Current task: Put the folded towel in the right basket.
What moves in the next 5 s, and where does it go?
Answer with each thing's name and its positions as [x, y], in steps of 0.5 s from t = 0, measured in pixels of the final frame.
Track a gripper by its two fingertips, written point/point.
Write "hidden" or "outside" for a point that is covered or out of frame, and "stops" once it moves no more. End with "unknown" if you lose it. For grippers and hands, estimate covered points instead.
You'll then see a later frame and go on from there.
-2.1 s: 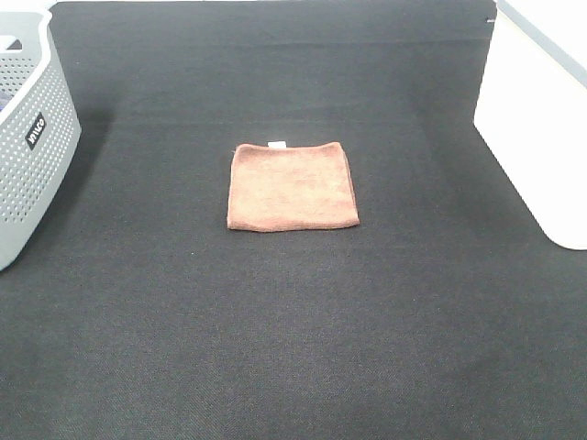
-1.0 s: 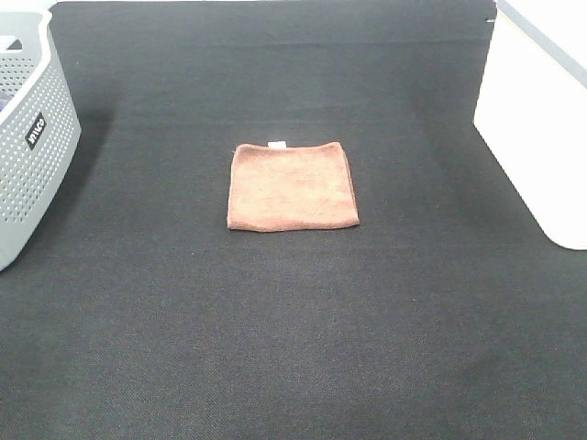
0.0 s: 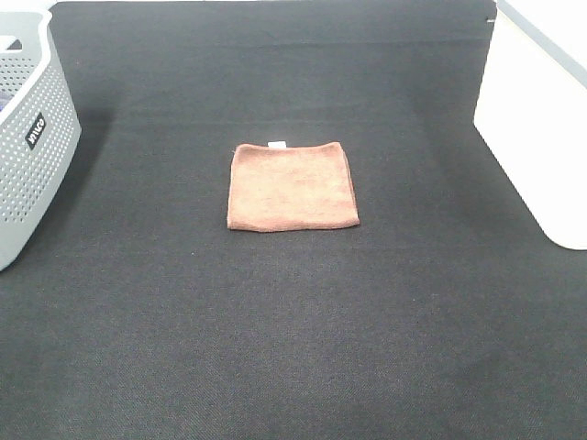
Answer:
black robot gripper: outside outside outside outside outside [535, 71]/[585, 70] [415, 99]/[478, 99] [348, 145]/[397, 152] [328, 167]/[371, 177] [324, 179]/[357, 187] [327, 176]/[337, 178]

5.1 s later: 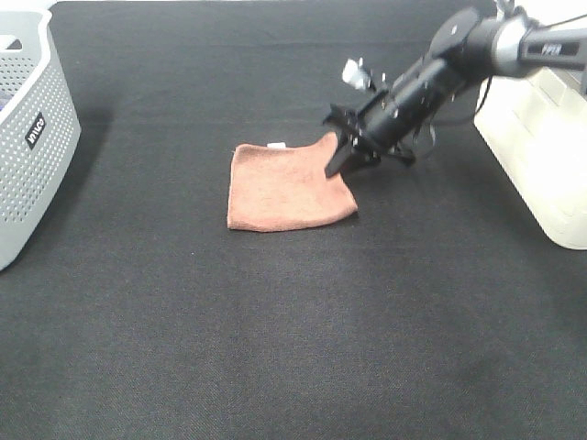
folded orange towel: [289, 185] [337, 125] [388, 58] [496, 14] [570, 24] [577, 46] hidden hidden hidden hidden hidden
black robot gripper: [327, 175]/[332, 175] [339, 81]/[344, 82] [389, 8]/[393, 9] outside outside outside outside outside outside outside outside

